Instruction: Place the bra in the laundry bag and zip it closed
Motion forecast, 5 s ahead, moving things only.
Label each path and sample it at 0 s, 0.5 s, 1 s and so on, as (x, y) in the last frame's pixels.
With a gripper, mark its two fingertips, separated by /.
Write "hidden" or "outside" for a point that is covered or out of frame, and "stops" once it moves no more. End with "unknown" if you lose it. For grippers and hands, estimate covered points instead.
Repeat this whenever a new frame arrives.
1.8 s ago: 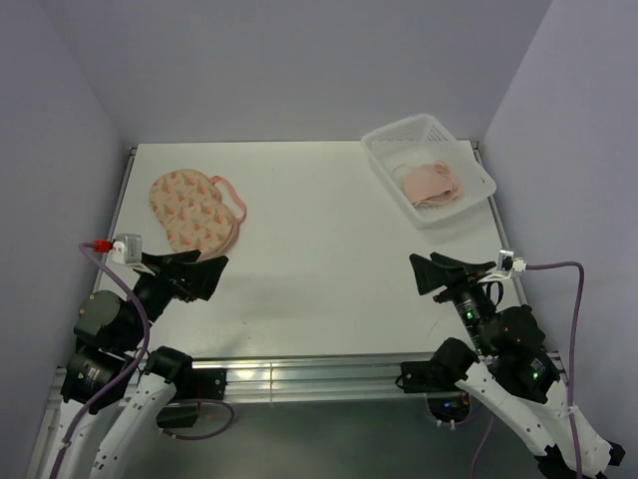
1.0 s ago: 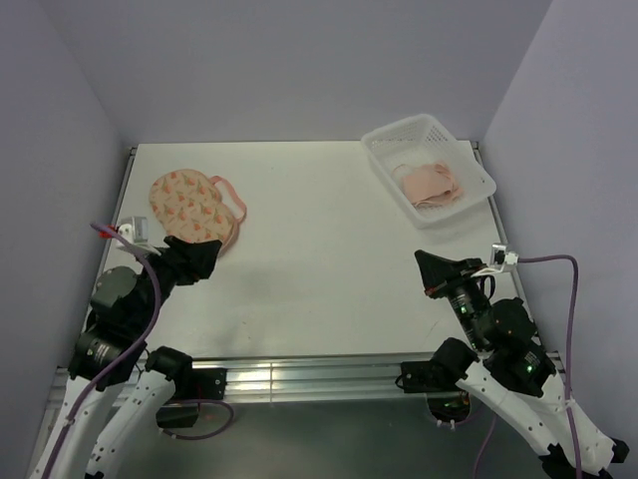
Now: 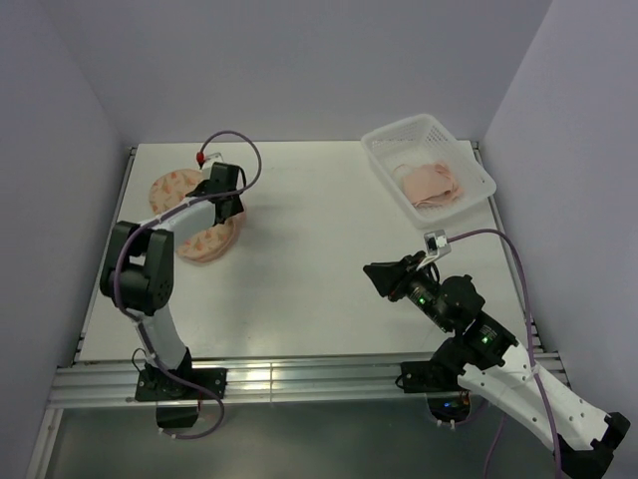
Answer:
patterned peach laundry bag: (195, 214) (234, 226) (263, 241) (265, 242) (251, 237) (231, 239) (215, 244) stops
robot's left gripper: (221, 211)/(233, 207) (259, 236)/(259, 236) (282, 263)/(282, 263) (268, 247)/(268, 247) (222, 236)/(222, 236) (141, 262)/(158, 232) (177, 242)/(193, 225) (234, 239)/(241, 233) (214, 239)/(221, 231) (258, 218)/(271, 212) (284, 241)/(299, 243)
robot's right gripper: (363, 266)/(369, 264) (360, 267)/(367, 265) (342, 269)/(358, 265) (314, 261)/(333, 261) (289, 255)/(304, 255) (287, 254)/(288, 254) (268, 257)/(272, 256) (308, 221)/(322, 220) (367, 183)/(377, 184) (422, 177)/(442, 185) (418, 180)/(440, 186)

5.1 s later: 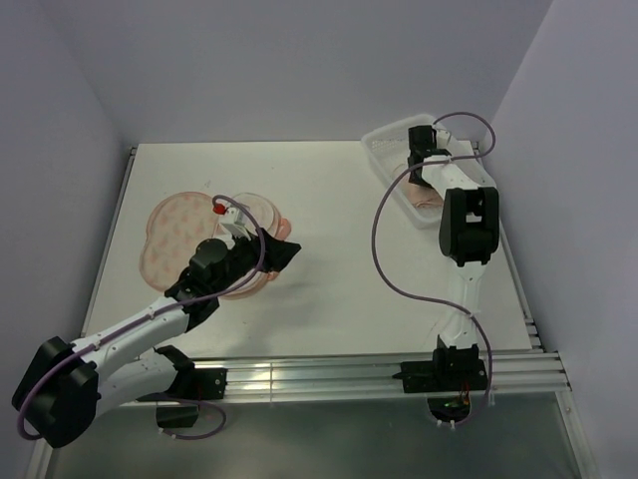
pink bra: (431, 185) (428, 174) (362, 213) (340, 277) (338, 293) (338, 293) (338, 293) (336, 267) (346, 265) (345, 300) (345, 262)
robot's left gripper: (284, 243)/(299, 245) (286, 244)/(301, 248) (277, 236)/(292, 240) (268, 242)/(285, 244) (279, 257)/(293, 259) (247, 267)/(261, 266) (223, 261)/(237, 258) (233, 266)/(247, 263) (257, 258)/(273, 258) (264, 256)/(281, 257) (279, 260)/(297, 262)
robot's right gripper: (423, 184)/(433, 186) (439, 156)/(439, 156) (379, 194)/(379, 194) (357, 283)/(378, 282) (366, 304)/(379, 305) (306, 284)/(324, 276) (284, 299)/(297, 290) (306, 273)/(306, 273) (355, 243)/(355, 243) (346, 264)/(346, 264) (342, 222)/(342, 222)

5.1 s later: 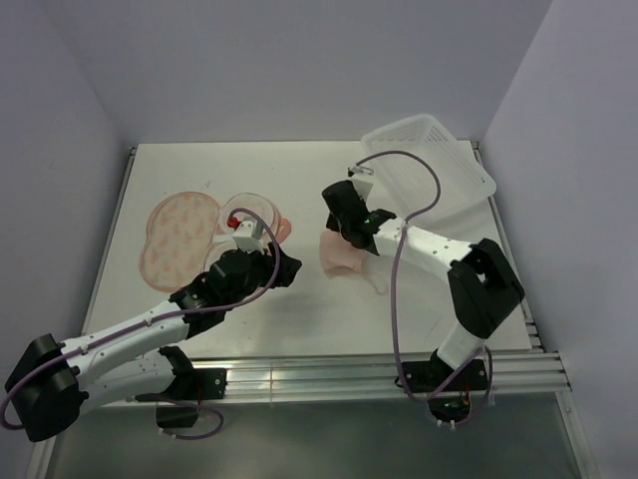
pink bra: (345, 252) (328, 229) (351, 242) (354, 269) (356, 287) (353, 281) (352, 277) (352, 277) (351, 282) (322, 268) (268, 260)
robot's left gripper: (281, 260)/(300, 262) (283, 250)/(304, 253) (319, 263)/(344, 279) (356, 301)/(357, 302) (334, 307)/(355, 321) (290, 275)/(316, 277) (308, 280)/(331, 282) (319, 301)/(338, 304) (318, 306)/(328, 307) (280, 280)/(299, 281) (190, 241)/(210, 242)
robot's right gripper: (336, 217)/(336, 217) (339, 201)/(339, 201) (347, 221)/(347, 221) (363, 243)/(363, 243) (353, 238)/(353, 238) (323, 217)/(344, 221) (338, 224)/(363, 219) (331, 238)/(351, 227) (345, 239)/(345, 239) (313, 233)/(313, 233) (262, 218)/(262, 218)

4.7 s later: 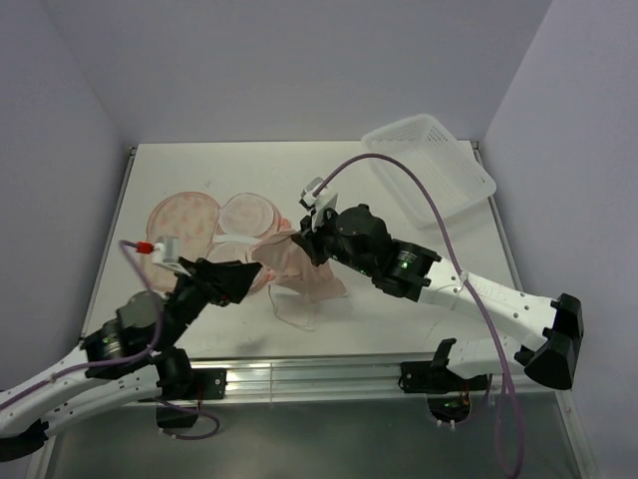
pink bra: (297, 266) (244, 255) (229, 250) (219, 245) (231, 242) (235, 243) stops
robot's left gripper: (241, 262)/(260, 262) (176, 237)/(201, 239) (167, 237)/(194, 239) (167, 237)/(195, 237) (177, 237)/(208, 236) (210, 253)/(239, 250) (222, 250)/(240, 242) (207, 281)/(214, 273) (200, 304)/(204, 297) (196, 297)/(199, 289) (196, 291)/(200, 281)
robot's right gripper: (294, 235)/(294, 235) (239, 220)/(239, 220) (207, 215)/(207, 215) (223, 200)/(223, 200) (237, 198)/(237, 198) (252, 197)/(259, 196) (259, 206)/(282, 203) (284, 223)/(303, 220) (294, 250)/(311, 245) (292, 256)/(309, 250) (292, 258)/(308, 252)

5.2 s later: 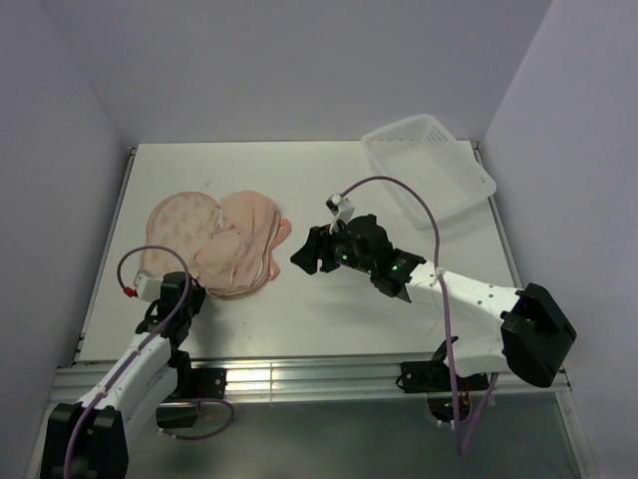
robot's left gripper: (198, 290)/(199, 288) (198, 283)/(198, 283) (201, 255)/(201, 255) (208, 238)/(212, 233) (206, 200)/(208, 198) (204, 213)/(212, 209) (207, 213)/(210, 212) (208, 213)/(210, 213) (212, 214)/(212, 214) (210, 212)/(217, 210) (213, 214)/(220, 213)

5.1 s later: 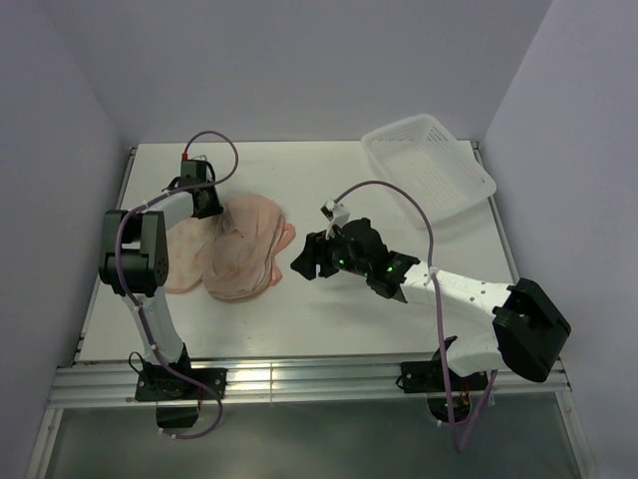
patterned peach laundry bag: (217, 246) (217, 246) (217, 248) (216, 252) (218, 255) (218, 255) (219, 255) (217, 253) (216, 245) (231, 248) (253, 257)
robot's left gripper: (213, 213)/(219, 212) (213, 214)/(215, 213) (211, 208)/(211, 208) (209, 217)/(210, 217) (197, 228)/(218, 219) (124, 269)/(135, 255) (138, 274)/(150, 262) (150, 262)/(150, 262) (160, 223)/(160, 223) (209, 229)/(209, 229) (261, 248)/(280, 241)
robot's right gripper: (291, 265)/(307, 259) (291, 266)/(307, 260) (291, 266)/(307, 260) (291, 266)/(307, 260) (291, 267)/(307, 260) (290, 268)/(306, 261) (288, 270)/(304, 262) (293, 271)/(299, 269) (290, 274)/(303, 270) (281, 267)/(292, 266) (288, 265)/(299, 265)

